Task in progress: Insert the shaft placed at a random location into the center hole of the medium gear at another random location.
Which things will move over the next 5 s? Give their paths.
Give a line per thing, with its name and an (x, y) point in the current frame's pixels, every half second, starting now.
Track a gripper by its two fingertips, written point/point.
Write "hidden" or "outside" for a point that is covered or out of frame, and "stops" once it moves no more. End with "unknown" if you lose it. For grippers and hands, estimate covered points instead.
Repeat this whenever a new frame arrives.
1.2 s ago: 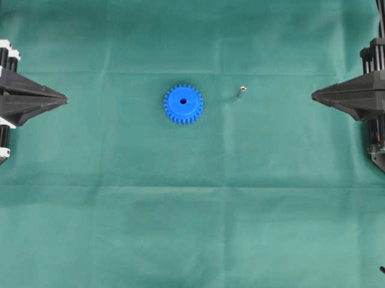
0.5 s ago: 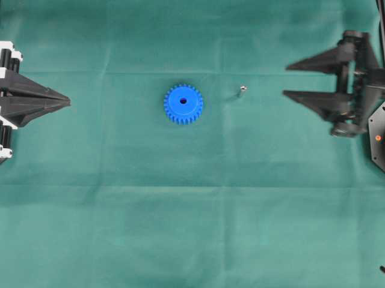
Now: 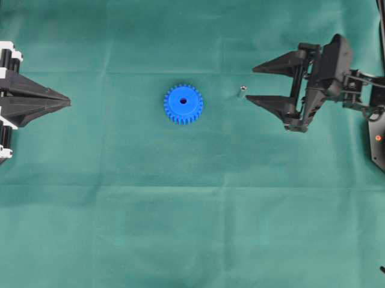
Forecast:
small metal shaft: (242, 92) (242, 92) (242, 92) (242, 91) (241, 90) (233, 88) (218, 89) (189, 91) (182, 93) (182, 96) (182, 99)
right gripper: (252, 70)/(245, 97) (245, 75)/(236, 101) (242, 79)/(235, 98) (240, 84)/(238, 90) (240, 81)/(237, 88) (231, 80)/(228, 87) (215, 80)/(213, 87) (186, 83)/(184, 91) (179, 85)/(176, 92) (178, 88)/(176, 95) (178, 91)/(176, 98)

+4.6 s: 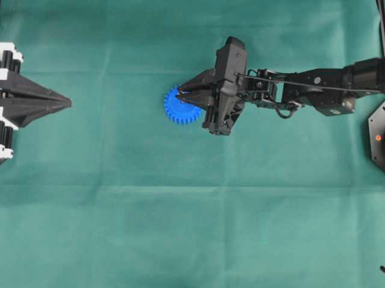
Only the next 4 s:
right gripper: (178, 89)/(176, 96) (178, 91)/(176, 99) (178, 94)/(176, 101) (178, 94)/(176, 101) (182, 85)/(176, 108) (187, 71)/(179, 101) (201, 71)/(194, 103) (236, 74)/(229, 106) (244, 75)/(237, 106)

